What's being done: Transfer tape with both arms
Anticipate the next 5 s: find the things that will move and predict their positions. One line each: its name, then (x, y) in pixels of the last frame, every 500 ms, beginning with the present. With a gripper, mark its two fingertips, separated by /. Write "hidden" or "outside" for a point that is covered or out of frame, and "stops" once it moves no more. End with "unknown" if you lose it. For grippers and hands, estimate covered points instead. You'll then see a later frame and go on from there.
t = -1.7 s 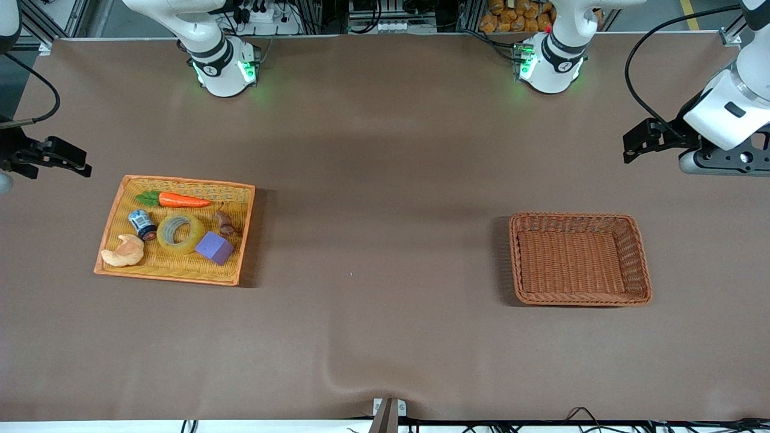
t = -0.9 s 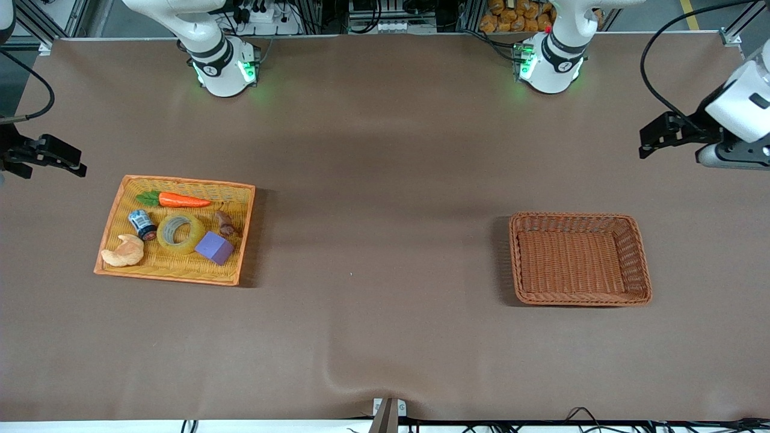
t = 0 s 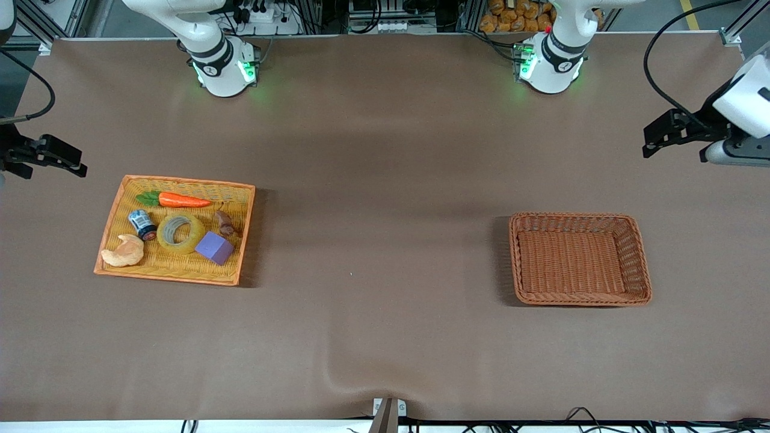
yellow tape roll: (180, 232) (180, 232) (180, 232) (180, 232) (180, 232) (180, 232) (159, 233) (225, 229) (331, 225) (370, 224) (373, 224)
robot's left gripper: (646, 154)/(699, 158) (655, 157)/(708, 159) (651, 172)/(701, 173) (648, 176)/(696, 177) (647, 176)/(695, 178) (641, 190)/(689, 192) (628, 193)/(677, 197) (629, 193)/(678, 197) (625, 193)/(674, 197) (628, 193)/(677, 197) (631, 195)/(681, 198)
robot's right gripper: (33, 174)/(83, 172) (59, 182)/(104, 178) (103, 210)/(144, 204) (146, 238)/(180, 225) (172, 229)/(200, 214) (186, 225)/(200, 218) (170, 225)/(177, 221) (240, 210)/(249, 206) (344, 219)/(352, 217) (386, 221)/(393, 220) (378, 228)/(396, 227)

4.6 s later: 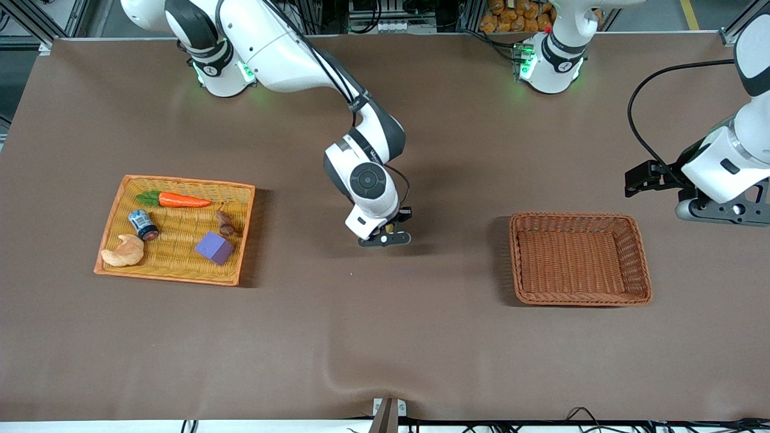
robot's left gripper: (629, 193)/(678, 197) (632, 195)/(683, 198) (638, 216)/(682, 209) (590, 228)/(632, 222) (467, 193)/(506, 190) (407, 198)/(440, 185) (381, 214)/(407, 194) (377, 217)/(399, 196) (378, 224)/(399, 201) (377, 224)/(398, 202) (382, 220)/(391, 210)
robot's right gripper: (385, 223)/(393, 222) (374, 228)/(395, 227) (300, 240)/(337, 241) (194, 218)/(233, 215) (106, 209)/(150, 206) (52, 186)/(98, 183) (33, 170)/(83, 166) (30, 170)/(80, 168) (30, 171)/(80, 170) (21, 170)/(71, 171) (16, 167)/(65, 169)

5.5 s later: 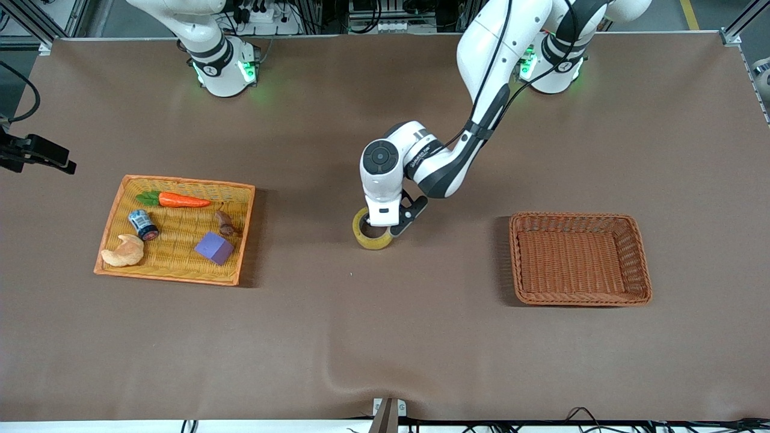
yellow tape roll: (373, 229) (421, 232) (469, 235) (516, 238) (548, 244) (568, 247) (572, 251) stops
robot's left gripper: (382, 219)/(387, 214) (400, 217)/(405, 210) (451, 222)/(455, 215) (526, 228)/(532, 221) (556, 240)/(562, 235) (585, 241)/(592, 237) (582, 246)/(589, 242) (582, 250)/(594, 243) (612, 254)/(645, 239) (633, 218)/(676, 209) (625, 177)/(675, 177)

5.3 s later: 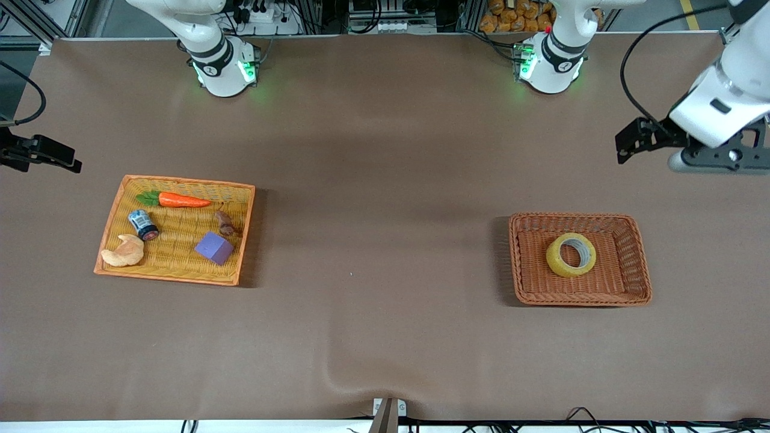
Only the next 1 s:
robot's left gripper: (621, 160)/(674, 162) (637, 142)/(688, 144) (629, 139)/(681, 143)

